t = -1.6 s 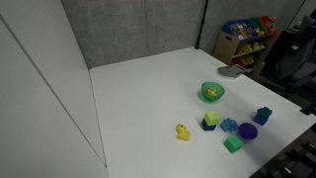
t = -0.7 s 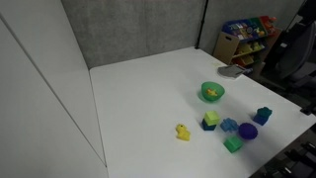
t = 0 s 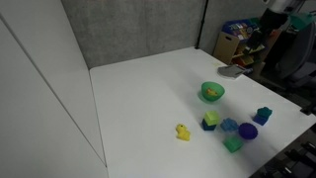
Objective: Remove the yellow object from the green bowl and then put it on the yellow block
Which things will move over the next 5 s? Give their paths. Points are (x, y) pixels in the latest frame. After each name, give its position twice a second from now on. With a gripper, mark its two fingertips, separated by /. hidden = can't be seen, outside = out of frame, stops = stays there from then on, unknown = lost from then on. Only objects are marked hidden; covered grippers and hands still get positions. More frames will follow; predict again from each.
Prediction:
yellow sun-shaped toy: (212, 92) (212, 92) (212, 92) (212, 92) (212, 92) (212, 92) (212, 92) (211, 87) (211, 83) (213, 88) (214, 94)
gripper: (254, 50)/(245, 55) (238, 65)/(229, 70) (229, 76)/(220, 80) (223, 83)/(213, 86) (221, 88)/(211, 91) (220, 92)/(210, 95) (216, 93)/(210, 95) (214, 84)/(209, 85) (216, 80)/(212, 81) (218, 86)/(214, 88) (218, 90)/(215, 95)

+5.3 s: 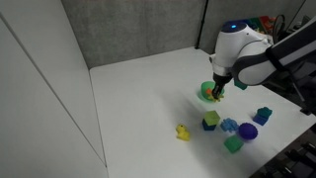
yellow sun-shaped toy: (215, 97) (219, 101) (222, 105) (221, 107) (220, 108) (219, 109) (218, 111) stops
gripper: (220, 93)/(217, 98) (223, 97)/(221, 103) (225, 102)/(223, 108) (225, 105)/(223, 112) (224, 106)/(222, 112) (222, 106)/(220, 113) (221, 107)/(219, 114) (221, 107)/(219, 116) (222, 103)/(218, 118) (221, 101)/(216, 115) (221, 89)/(214, 101)

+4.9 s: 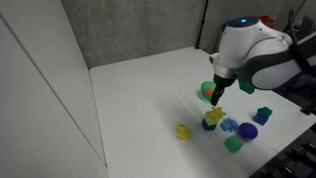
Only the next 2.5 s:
gripper: (221, 91)/(214, 104) (226, 78)/(217, 87) (245, 62)/(234, 70) (268, 44)/(255, 50) (275, 39)/(261, 43) (274, 55)/(260, 61)

